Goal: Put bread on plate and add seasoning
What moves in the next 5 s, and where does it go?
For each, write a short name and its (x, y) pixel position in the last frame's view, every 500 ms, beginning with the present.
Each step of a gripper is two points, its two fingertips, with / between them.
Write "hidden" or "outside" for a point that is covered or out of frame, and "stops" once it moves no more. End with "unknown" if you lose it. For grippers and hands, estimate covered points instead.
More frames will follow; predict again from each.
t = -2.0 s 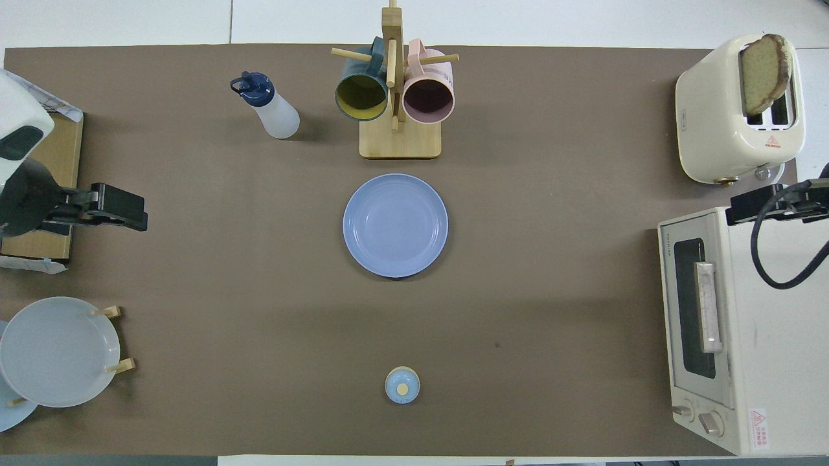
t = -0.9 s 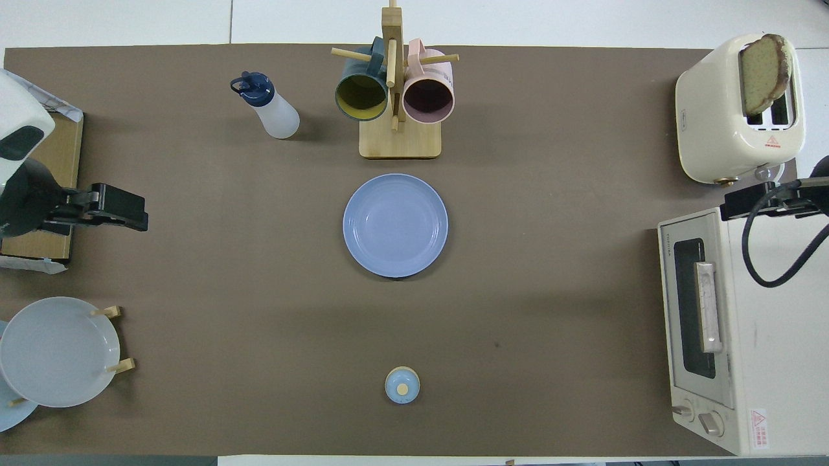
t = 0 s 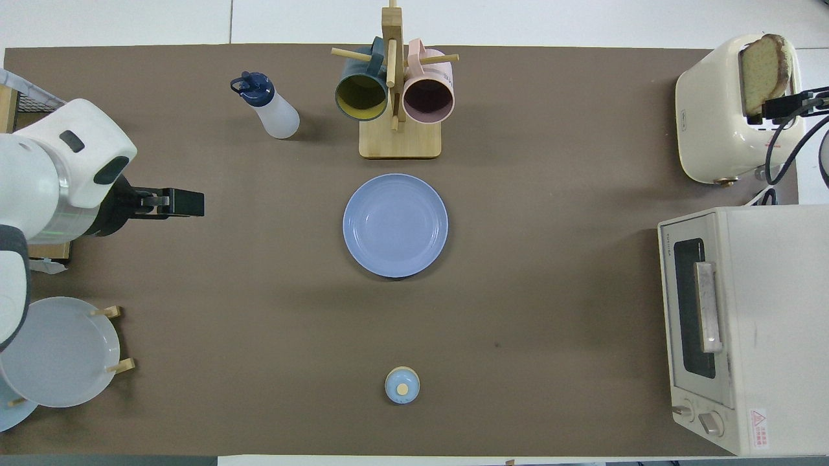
slice of bread: (762, 80) (762, 80) (762, 80) (762, 79) (730, 75) (612, 98) (486, 174) (406, 211) (394, 219) (400, 220) (402, 221)
robot's left gripper: (191, 204)/(125, 206) (242, 194)/(184, 192) (266, 189)/(215, 187) (278, 181)/(231, 180) (282, 163)/(237, 163) (283, 148)/(237, 150) (291, 136)/(246, 142) (286, 115)/(241, 122) (293, 115)/(248, 121) (295, 110)/(250, 116) (297, 106)/(252, 111)
robot's right gripper: outside/(767, 107) outside/(767, 85) (807, 62)/(749, 76) (774, 77)/(762, 81) (776, 61)/(771, 65) (615, 90)/(610, 94) (489, 168)/(484, 168) (388, 227)/(383, 227) (401, 228)/(396, 228) stops

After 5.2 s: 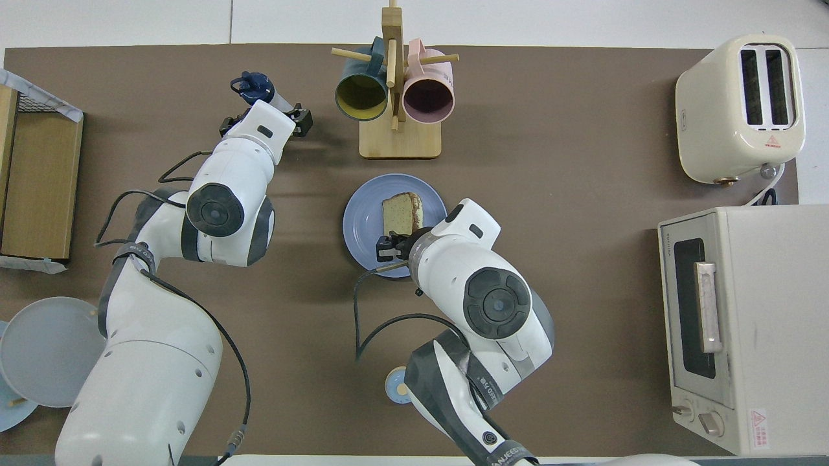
slice of bread: (403, 221) (419, 228) stops
seasoning bottle with blue cap: (268, 107) (268, 107) (267, 105) (259, 99) (242, 98) (238, 133) (270, 196) (311, 241) (325, 260) (338, 271) (341, 283)
robot's left gripper: (295, 103)/(250, 108) (293, 102)/(248, 108) (285, 102)/(260, 105) (276, 93)/(253, 96) (258, 95)/(233, 99) (241, 146)/(214, 138) (293, 218)/(272, 201) (298, 267)/(287, 242) (307, 284)/(300, 256) (317, 293)/(312, 265) (316, 305)/(312, 277)
robot's right gripper: (415, 232)/(391, 235) (467, 215)/(410, 218) (584, 186)/(521, 186) (741, 215)/(668, 221) (789, 204)/(719, 212) (789, 204)/(719, 212) (799, 204)/(728, 211) (803, 205)/(732, 211) (762, 204)/(695, 215) (584, 252)/(517, 255) (465, 284)/(415, 281)

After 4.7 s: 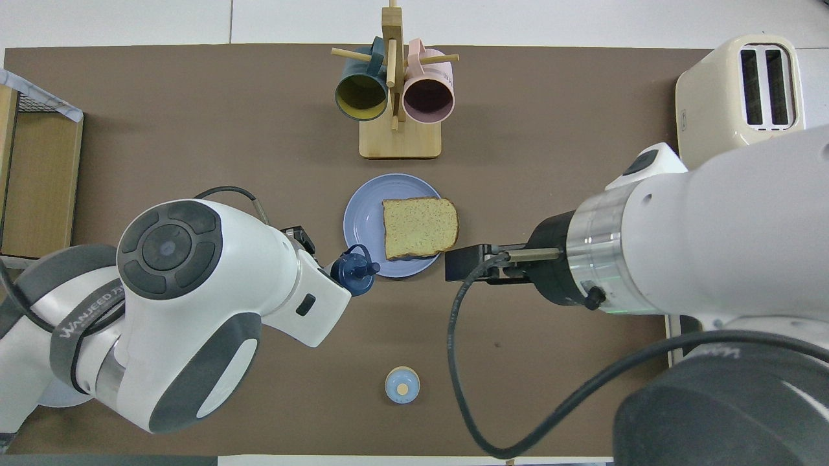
robot's right gripper: (518, 270)/(451, 270) (426, 291)/(383, 287) (405, 289)/(367, 285) (395, 277)/(363, 273) (386, 277)/(355, 272) (384, 283)/(352, 279) (379, 283)/(356, 280) (371, 282)/(365, 281) (374, 273)/(371, 272) (394, 257)/(384, 253) (557, 233)/(500, 226)

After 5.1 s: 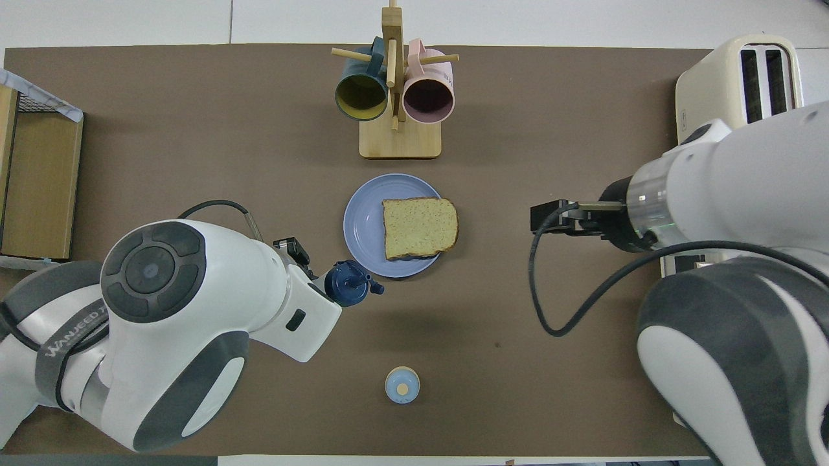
seasoning bottle with blue cap: (339, 285) (336, 277) (331, 248) hidden hidden (294, 232) (290, 229) (298, 225) (311, 225) (330, 238) (309, 218)
robot's left gripper: (314, 307)/(309, 279) (312, 299)/(307, 271) (311, 266)/(304, 239) (304, 242)/(298, 218) (293, 242)/(287, 218) (284, 239)/(281, 215) (275, 236)/(274, 211) (289, 227)/(289, 202) (297, 231)/(299, 207) (329, 252)/(333, 227) (292, 220)/(294, 195)
robot's right gripper: (590, 230)/(529, 225) (761, 206)/(690, 211) (778, 190)/(708, 198) (787, 189)/(717, 197) (801, 194)/(729, 203) stops

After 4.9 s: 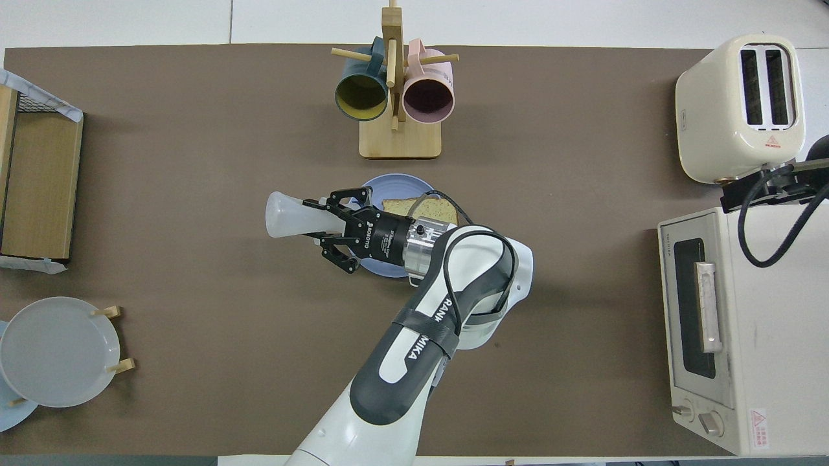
seasoning bottle with blue cap: (311, 220) (296, 206) (330, 229) (306, 209) (305, 207) (288, 196) (266, 181) hidden (245, 104) stops
robot's left gripper: (298, 225)/(301, 200) (283, 212)/(286, 187) (321, 236)/(326, 212) (286, 210)/(289, 185) (298, 219)/(300, 195) (277, 202)/(273, 177) (253, 179)/(243, 154) (225, 141)/(204, 122) (251, 116)/(226, 107) (263, 98)/(239, 96) (264, 102)/(241, 103)

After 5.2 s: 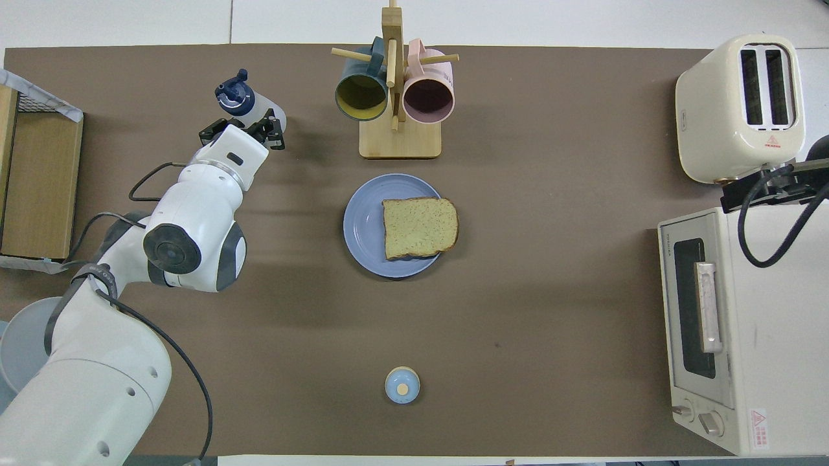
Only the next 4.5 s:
robot's left gripper: (267, 108)/(244, 108) (271, 112)/(249, 111) (266, 108)/(243, 107) (266, 109)/(243, 108) (265, 110)/(244, 109) (269, 114)/(223, 112) (264, 116)/(217, 116) (276, 135)/(226, 135) (318, 177)/(266, 180) (290, 185)/(229, 189)

